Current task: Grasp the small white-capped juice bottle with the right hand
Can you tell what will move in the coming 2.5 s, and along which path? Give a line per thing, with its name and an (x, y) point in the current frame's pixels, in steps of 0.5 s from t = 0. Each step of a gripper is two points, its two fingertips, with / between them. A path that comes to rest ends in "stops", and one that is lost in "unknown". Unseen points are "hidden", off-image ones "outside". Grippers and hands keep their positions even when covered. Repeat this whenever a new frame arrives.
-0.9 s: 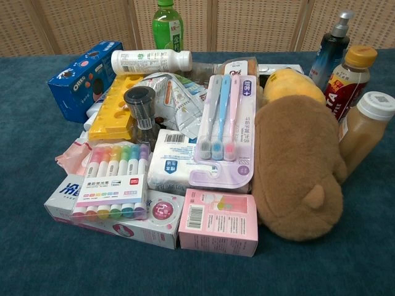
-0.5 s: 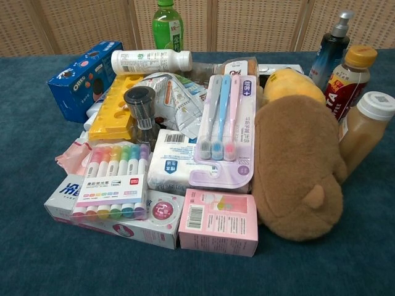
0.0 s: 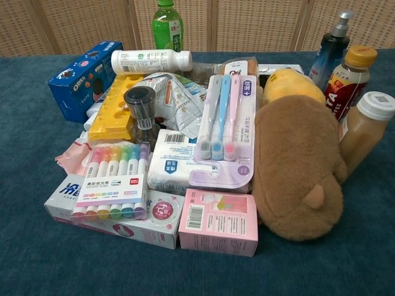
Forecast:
white-capped juice bottle: (360, 136) (360, 136) (361, 135) (371, 126) (391, 91) (393, 18)
robot gripper: outside outside (347, 98)/(368, 143) (354, 110)/(364, 141) outside outside

